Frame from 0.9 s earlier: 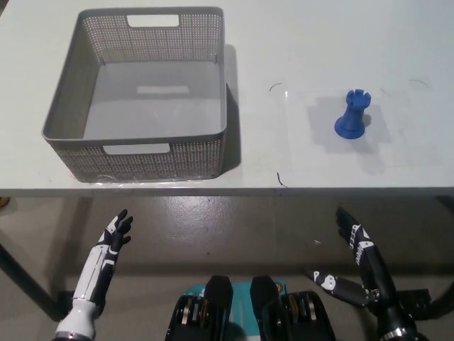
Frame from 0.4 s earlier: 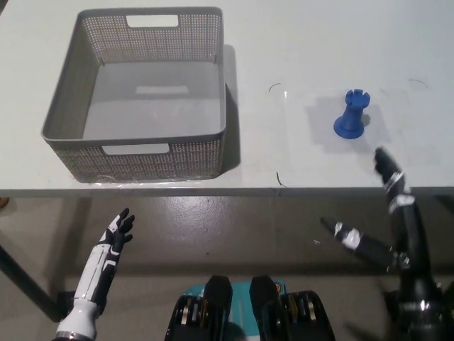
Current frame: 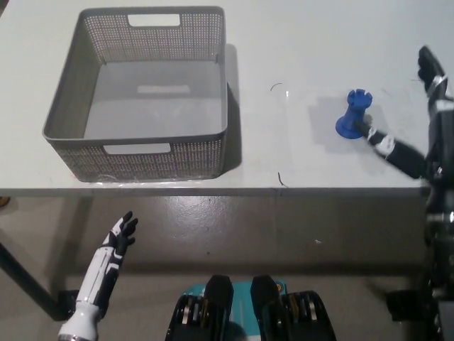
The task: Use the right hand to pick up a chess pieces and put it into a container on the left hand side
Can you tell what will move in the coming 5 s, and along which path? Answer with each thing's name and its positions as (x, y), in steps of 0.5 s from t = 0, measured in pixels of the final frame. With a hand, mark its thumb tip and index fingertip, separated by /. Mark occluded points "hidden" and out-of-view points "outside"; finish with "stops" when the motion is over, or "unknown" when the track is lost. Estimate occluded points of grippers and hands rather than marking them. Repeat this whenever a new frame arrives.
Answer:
blue rook chess piece: (354, 115) (354, 115) (354, 115) (354, 115) (354, 115) (354, 115) (351, 115) (362, 116) (375, 119) (372, 89) (339, 27)
left robot hand: (123, 235)/(131, 212) (126, 254)/(133, 230) (127, 254)/(134, 230) (127, 255)/(134, 231) (127, 256)/(135, 231) (129, 252)/(136, 228) (130, 247)/(137, 222) (131, 244)/(138, 219) (132, 240)/(139, 216) stops
right robot hand: (355, 124)/(424, 47) (355, 74)/(410, 23) (340, 95)/(388, 53) (334, 115)/(378, 77) (333, 121)/(375, 84) (320, 108)/(361, 70) (314, 109)/(354, 71) (344, 102)/(360, 82) (370, 97)/(368, 90) (365, 72)/(371, 55) outside

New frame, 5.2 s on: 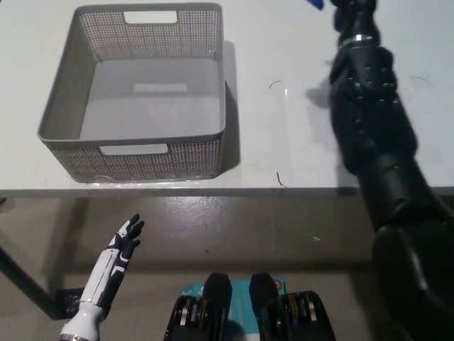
blue rook chess piece: (321, 0) (177, 15) (138, 52) (169, 79) (185, 121) (186, 134) stops
left robot hand: (130, 239)/(138, 215) (133, 240)/(142, 215) (136, 241)/(144, 216) (138, 241)/(146, 216) (138, 240)/(146, 215) (138, 240)/(147, 215) (138, 245)/(147, 221) (136, 261)/(146, 238) (135, 272)/(143, 250) (132, 276)/(139, 253) (123, 277)/(131, 254)
right robot hand: outside (165, 4)/(169, 2) (117, 26)/(107, 12) (147, 54)/(143, 26) (153, 75)/(164, 33) (158, 88)/(181, 35) (191, 33)/(227, 11) (231, 9)/(282, 0) (282, 78)/(338, 24) (330, 183)/(383, 83) (324, 273)/(361, 202)

